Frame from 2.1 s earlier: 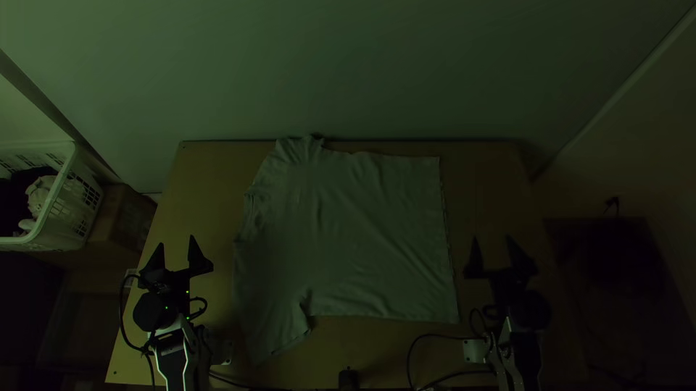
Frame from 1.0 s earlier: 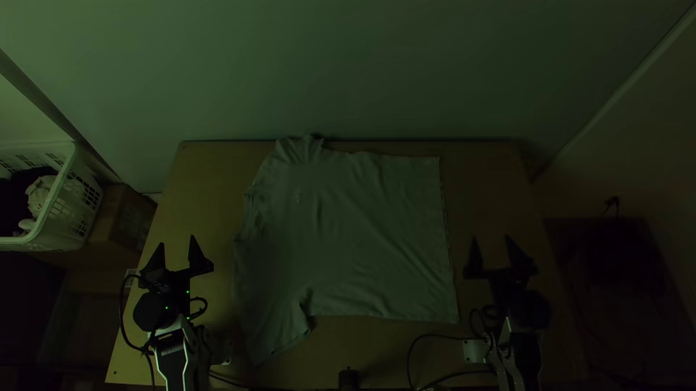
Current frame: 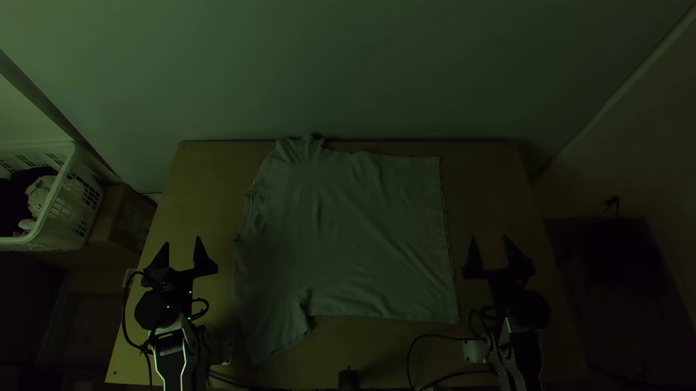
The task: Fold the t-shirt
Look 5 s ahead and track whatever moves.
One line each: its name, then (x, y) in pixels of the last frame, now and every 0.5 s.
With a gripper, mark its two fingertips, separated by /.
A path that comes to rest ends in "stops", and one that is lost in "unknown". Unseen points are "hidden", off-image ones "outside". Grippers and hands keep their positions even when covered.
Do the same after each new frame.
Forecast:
robot's left gripper: (167, 243)/(202, 236) (154, 222)/(192, 217) (152, 153)/(193, 153) (184, 104)/(221, 106) (223, 106)/(254, 109) (244, 123)/(270, 125) (252, 140)/(276, 142) (256, 149)/(280, 152) stops
robot's right gripper: (471, 236)/(504, 235) (488, 204)/(528, 202) (491, 149)/(532, 147) (481, 112)/(520, 110) (457, 111)/(490, 109) (436, 129)/(465, 128) (432, 133)/(460, 132) (431, 135)/(460, 134) (432, 138)/(460, 139) (427, 150)/(453, 153) (421, 151)/(446, 155)

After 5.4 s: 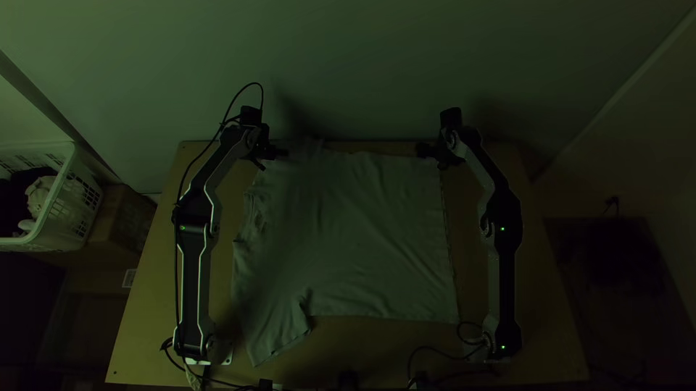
light grey t-shirt: (339, 239) (339, 239) (339, 238) (339, 239) (339, 243) (339, 250) (339, 257) stops
robot's left gripper: (258, 152)/(282, 156) (256, 155)/(280, 158) (251, 147)/(275, 148) (261, 152)/(261, 152) (252, 158)/(252, 158) (246, 171)/(250, 171) (245, 191)/(245, 191) (231, 215)/(258, 215) (227, 211)/(254, 212) (221, 237)/(250, 242) (220, 294)/(250, 299)
robot's right gripper: (420, 154)/(443, 160) (420, 157)/(444, 163) (424, 149)/(448, 154) (427, 146)/(452, 149) (430, 158)/(456, 160) (432, 172)/(460, 174) (434, 192)/(462, 192) (434, 213)/(462, 214) (441, 212)/(472, 213) (447, 224)/(480, 226) (444, 251)/(477, 252)

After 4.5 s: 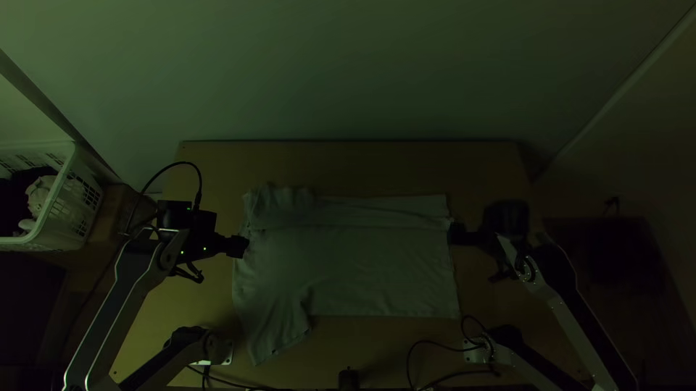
light grey t-shirt: (339, 260) (339, 260) (339, 260) (339, 260) (339, 260) (339, 260) (340, 259) (341, 257) (342, 250) (342, 235) (342, 228)
robot's left gripper: (221, 237)/(250, 242) (220, 294)/(250, 299) (220, 314)/(252, 314) (223, 319)/(255, 320) (228, 321)/(259, 327) (231, 319)/(262, 324) (237, 309)/(267, 314) (236, 306)/(267, 310) (236, 282)/(267, 281) (241, 248)/(241, 248) (240, 224)/(240, 224)
robot's right gripper: (447, 224)/(480, 226) (444, 251)/(477, 252) (442, 262)/(474, 264) (441, 264)/(473, 267) (441, 274)/(472, 279) (443, 300)/(474, 304) (438, 311)/(469, 313) (437, 312)/(468, 313) (439, 287)/(470, 290) (438, 263)/(469, 265) (436, 231)/(466, 235)

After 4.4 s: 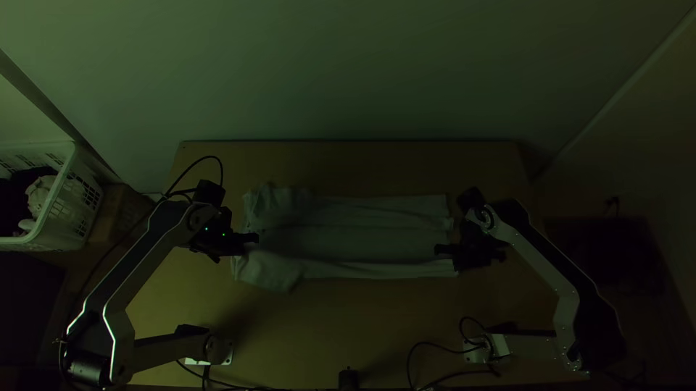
light grey t-shirt: (343, 237) (342, 230) (342, 222) (341, 219) (341, 219) (341, 218) (341, 218) (342, 218) (342, 218) (337, 217) (284, 215)
robot's left gripper: (243, 254)/(243, 254) (239, 228)/(239, 228) (241, 207)/(246, 206) (246, 191)/(270, 182) (240, 186)/(259, 173) (226, 203)/(241, 194) (231, 213)/(243, 206) (245, 218)/(256, 214) (272, 218)/(286, 212) (263, 216)/(283, 212) (201, 213)/(225, 208)
robot's right gripper: (439, 268)/(470, 270) (436, 237)/(467, 241) (431, 213)/(460, 217) (430, 189)/(457, 196) (441, 162)/(468, 172) (453, 145)/(481, 157) (442, 148)/(471, 157) (438, 149)/(467, 157) (439, 154)/(468, 161) (442, 157)/(471, 165) (446, 158)/(475, 165)

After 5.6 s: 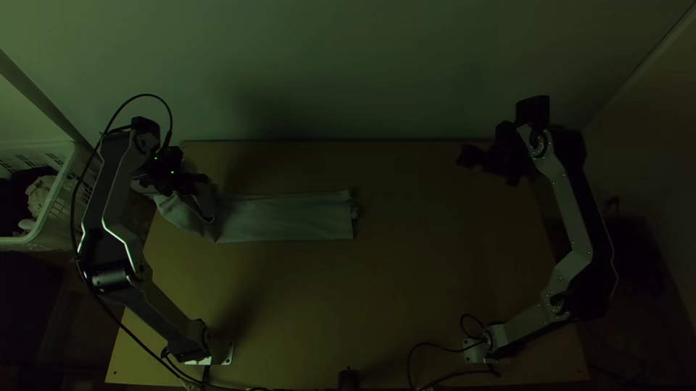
light grey t-shirt: (249, 210) (283, 211) (296, 213) stops
robot's left gripper: (176, 196)/(206, 195) (239, 188)/(269, 194) (281, 191)/(309, 201) (321, 203)/(348, 213) (279, 166)/(307, 169) (203, 125)/(236, 124) (133, 137)/(175, 133) (112, 179)/(156, 173) (136, 215)/(177, 208) (171, 230)/(208, 229) (187, 237)/(220, 236)
robot's right gripper: (453, 161)/(481, 168) (468, 167)/(496, 175) (477, 172)/(506, 182) (473, 180)/(502, 189) (479, 165)/(508, 173) (520, 125)/(558, 128) (539, 139)/(584, 140) (532, 174)/(578, 175) (515, 205)/(558, 205) (503, 227)/(539, 232) (503, 234)/(536, 242)

